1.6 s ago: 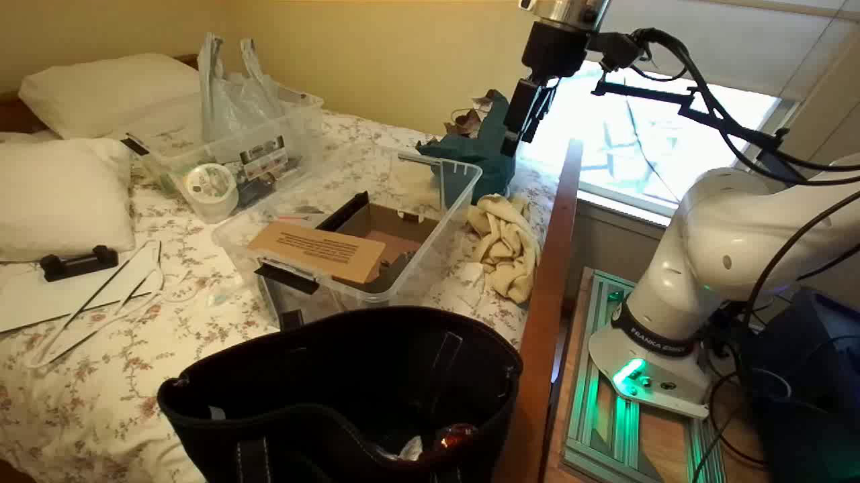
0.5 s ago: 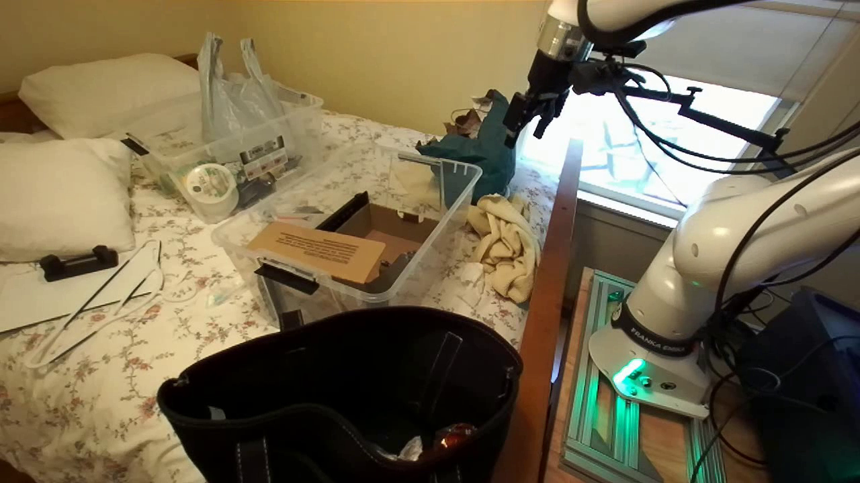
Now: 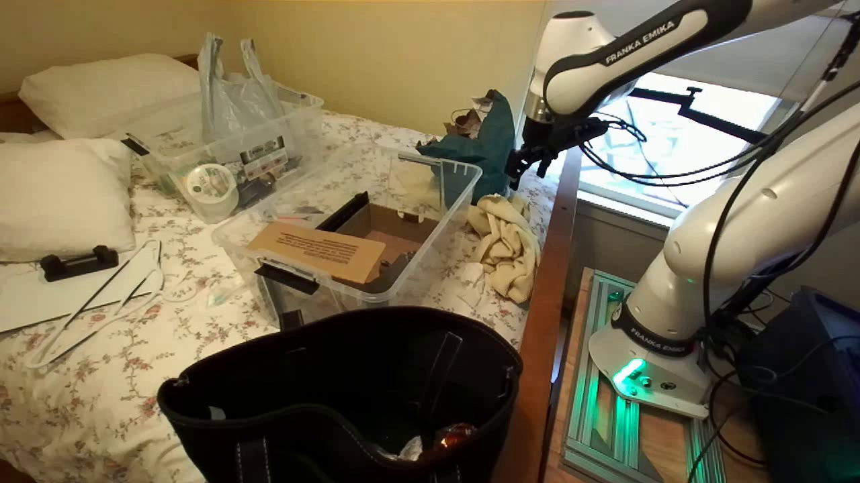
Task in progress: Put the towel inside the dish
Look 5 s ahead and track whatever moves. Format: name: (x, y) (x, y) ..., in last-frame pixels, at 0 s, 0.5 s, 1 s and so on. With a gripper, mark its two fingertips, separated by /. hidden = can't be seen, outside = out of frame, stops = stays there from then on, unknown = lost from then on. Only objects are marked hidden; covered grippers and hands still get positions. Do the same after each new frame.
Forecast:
cream knitted towel: (504, 247) (504, 247) (504, 247) (503, 250) (505, 235) (507, 216) (509, 196) (509, 161) (499, 123) (475, 110) (452, 96)
gripper: (539, 175)/(514, 186) (537, 192)/(512, 203) (530, 208)/(507, 218) (521, 239)/(503, 248) (512, 246)/(505, 249) (520, 227)/(516, 228) (515, 165)/(511, 166) (517, 128)/(513, 128) (501, 78)/(498, 80) (461, 15)/(459, 20) (434, 16)/(432, 21)

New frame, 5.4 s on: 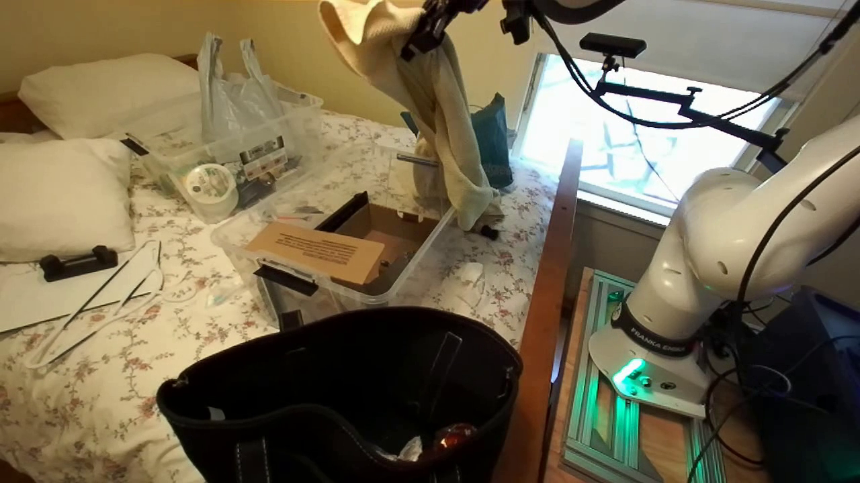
cream knitted towel: (426, 98) (373, 132) (360, 133) (336, 145) (293, 166) (272, 203) (260, 219) (264, 217) (265, 218) (300, 258) (309, 250)
clear plastic bin with cardboard box: (351, 241) (349, 243) (349, 241) (345, 245) (338, 250) (330, 256) stops
teal bag: (464, 146) (457, 146) (453, 146) (449, 149) (443, 155) (438, 161) stops
gripper: (403, 49)/(401, 55) (317, 87)/(318, 94) (309, 90)/(310, 97) (281, 105)/(283, 112) (233, 120)/(240, 128) (192, 177)/(201, 184) (172, 198)/(183, 204) (181, 192)/(191, 197) (173, 189)/(184, 195) (132, 176)/(179, 197) (234, 44)/(288, 83)

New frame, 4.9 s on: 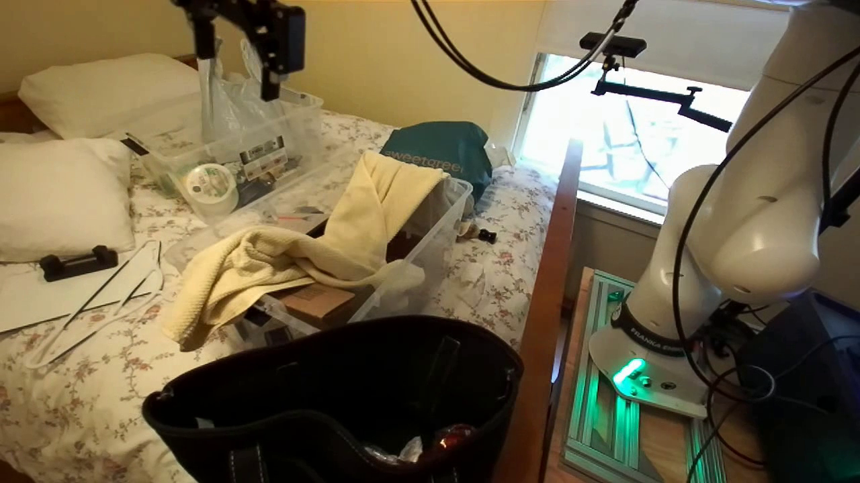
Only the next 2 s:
gripper: (214, 53)/(271, 92) (293, 33)/(336, 69) (340, 25)/(366, 57) (421, 43)/(427, 68) (450, 69)/(446, 91)

